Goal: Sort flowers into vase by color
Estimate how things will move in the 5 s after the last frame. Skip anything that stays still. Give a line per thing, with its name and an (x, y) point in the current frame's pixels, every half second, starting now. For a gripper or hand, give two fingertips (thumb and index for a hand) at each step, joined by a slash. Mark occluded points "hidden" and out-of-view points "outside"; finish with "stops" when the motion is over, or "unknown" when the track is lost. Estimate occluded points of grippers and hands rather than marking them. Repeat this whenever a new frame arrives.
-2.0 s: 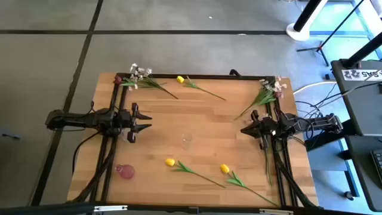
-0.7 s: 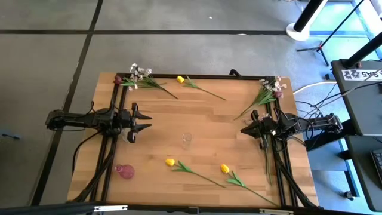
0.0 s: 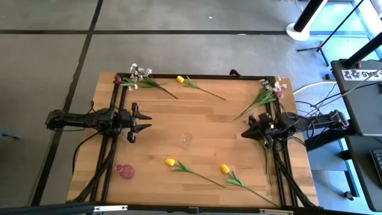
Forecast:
yellow tulip: (246, 186) (246, 186) (246, 186) (246, 185) (246, 185) (238, 175) (205, 133) (186, 112) (183, 124) (189, 124) (188, 122)
robot's right gripper: (241, 137)/(240, 136) (226, 157)/(225, 156) (230, 171)/(231, 167) (237, 186)/(240, 177) (228, 180)/(232, 173) (225, 168)/(226, 168) (197, 117)/(197, 117) (182, 107)/(182, 107) (178, 117)/(179, 115) (193, 128)/(195, 115) (203, 107)/(209, 96)

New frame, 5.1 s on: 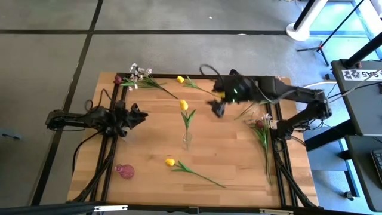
yellow tulip: (199, 87) (199, 87) (199, 87) (194, 84) (186, 78) (182, 86) (181, 104) (178, 113) (174, 123) (175, 134) (185, 132)
robot's left gripper: (148, 115)/(145, 119) (144, 110)/(141, 113) (143, 98)/(142, 100) (153, 97)/(154, 100) (152, 96)/(152, 103) (175, 114)/(175, 125) (197, 123)/(198, 136) (195, 116)/(197, 122) (193, 126)/(193, 126) (188, 135)/(188, 135) (192, 125)/(192, 125)
robot's right gripper: (208, 98)/(215, 88) (211, 90)/(216, 84) (219, 100)/(221, 98) (219, 99)/(219, 99) (210, 99)/(210, 99) (205, 126)/(205, 126) (208, 134)/(208, 134) (208, 131)/(208, 131) (211, 138)/(211, 127) (223, 150)/(221, 135) (223, 149)/(224, 135)

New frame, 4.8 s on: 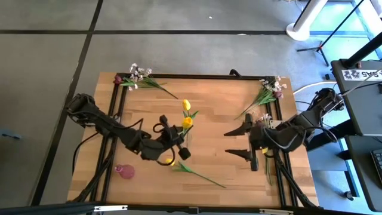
yellow tulip: (184, 132) (186, 133) (198, 132) stops
yellow tulip: (192, 172) (192, 172) (192, 172) (192, 172) (190, 164) (187, 155) (184, 147) (188, 145) (189, 142) (183, 135) (168, 124)
robot's left gripper: (193, 126)/(193, 126) (191, 129)/(192, 130) (184, 134)/(186, 138) (164, 165)/(164, 168) (163, 170)/(163, 172) (164, 167)/(164, 168) (156, 144)/(156, 148) (176, 143)/(175, 151) (182, 137)/(180, 144) (182, 132)/(182, 133) (164, 120)/(164, 120)
robot's right gripper: (224, 150)/(224, 135) (221, 151)/(221, 137) (214, 161)/(214, 148) (201, 175)/(201, 163) (183, 172)/(186, 162) (185, 166)/(185, 166) (181, 143)/(181, 143) (186, 144)/(186, 143) (186, 141)/(186, 141) (186, 143)/(186, 135) (204, 146)/(203, 126)

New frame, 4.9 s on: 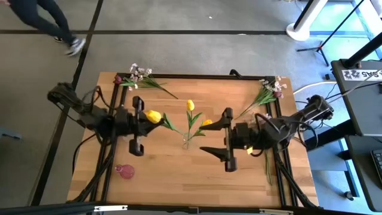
yellow tulip: (167, 124) (176, 127) (181, 131) (178, 135) stops
white blossom sprig: (149, 81) (149, 81) (149, 81) (149, 81) (149, 81) (149, 81) (149, 81) (149, 81) (149, 81) (150, 82) (152, 91)
hand on the right: outside outside outside outside outside outside outside outside outside (18, 5)/(23, 6) (37, 12)/(42, 13)
robot's left gripper: (163, 122)/(163, 122) (180, 120)/(180, 120) (180, 128)/(181, 132) (167, 133)/(167, 137) (145, 101)/(147, 103) (140, 91)/(141, 91) (141, 95)/(143, 95) (145, 91)/(149, 87) (145, 88)/(148, 83) (144, 86)/(144, 86) (151, 80)/(151, 80)
robot's right gripper: (200, 146)/(200, 127) (204, 149)/(204, 129) (206, 159)/(204, 141) (210, 162)/(209, 146) (214, 163)/(212, 147) (223, 146)/(222, 129) (218, 107)/(221, 93) (225, 71)/(227, 58) (231, 67)/(234, 55) (229, 67)/(232, 55) (228, 65)/(231, 53)

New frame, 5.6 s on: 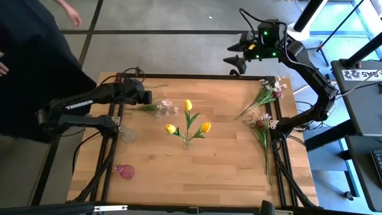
white blossom sprig: (155, 108) (159, 108) (162, 108) (158, 102) (139, 100) (156, 105) (160, 106) (164, 105) (158, 99) (139, 91) (133, 95)
hand on the left: (4, 54)/(8, 70) (36, 78)/(40, 90) (69, 102)/(71, 110) (84, 108)/(86, 113) (85, 112)/(86, 117) (84, 90)/(87, 96) (83, 69)/(86, 74) (81, 56)/(82, 62) (79, 57)/(78, 64) outside outside
hand on the right: (75, 25)/(79, 26) (77, 29)/(82, 30) (79, 34)/(84, 35) (70, 34)/(74, 35) (73, 38)/(78, 39) (69, 37)/(73, 39) (66, 34)/(70, 36) (60, 25)/(64, 27) (61, 13)/(64, 14) (77, 7)/(81, 7) outside
robot's left gripper: (142, 98)/(143, 98) (151, 108)/(154, 111) (153, 113)/(155, 118) (158, 102)/(158, 102) (138, 98)/(138, 98) (155, 104)/(155, 104) (155, 113)/(159, 113) (163, 111)/(166, 111) (165, 98)/(165, 98) (136, 95)/(136, 95) (126, 108)/(126, 108)
robot's right gripper: (224, 59)/(228, 50) (223, 69)/(227, 61) (219, 77)/(223, 68) (219, 77)/(223, 67) (218, 72)/(224, 64) (215, 75)/(221, 68) (215, 79)/(220, 71) (215, 81)/(219, 70) (223, 82)/(225, 68) (217, 71)/(220, 56) (213, 66)/(218, 54)

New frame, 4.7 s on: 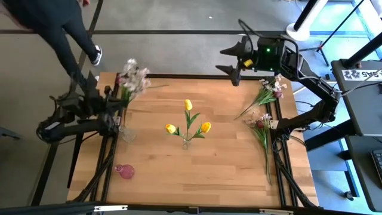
white blossom sprig: (131, 88) (134, 100) (104, 93) (127, 61) (140, 62) (153, 62) (156, 64) (155, 64) (151, 67) (139, 77) (119, 97)
robot's left gripper: (127, 103)/(127, 103) (127, 113)/(127, 113) (111, 106)/(111, 106) (136, 81)/(136, 81) (160, 83)/(160, 83) (159, 87)/(157, 91) (165, 87)/(164, 94) (170, 86)/(169, 93) (170, 85)/(170, 86) (139, 96)/(139, 97) (121, 116)/(121, 116)
robot's right gripper: (215, 65)/(220, 52) (212, 70)/(218, 59) (200, 80)/(205, 67) (163, 101)/(167, 88) (158, 104)/(161, 95) (165, 97)/(165, 97) (168, 101)/(168, 101) (169, 100)/(169, 99) (171, 103)/(171, 98) (180, 88)/(185, 72) (183, 75)/(192, 65)

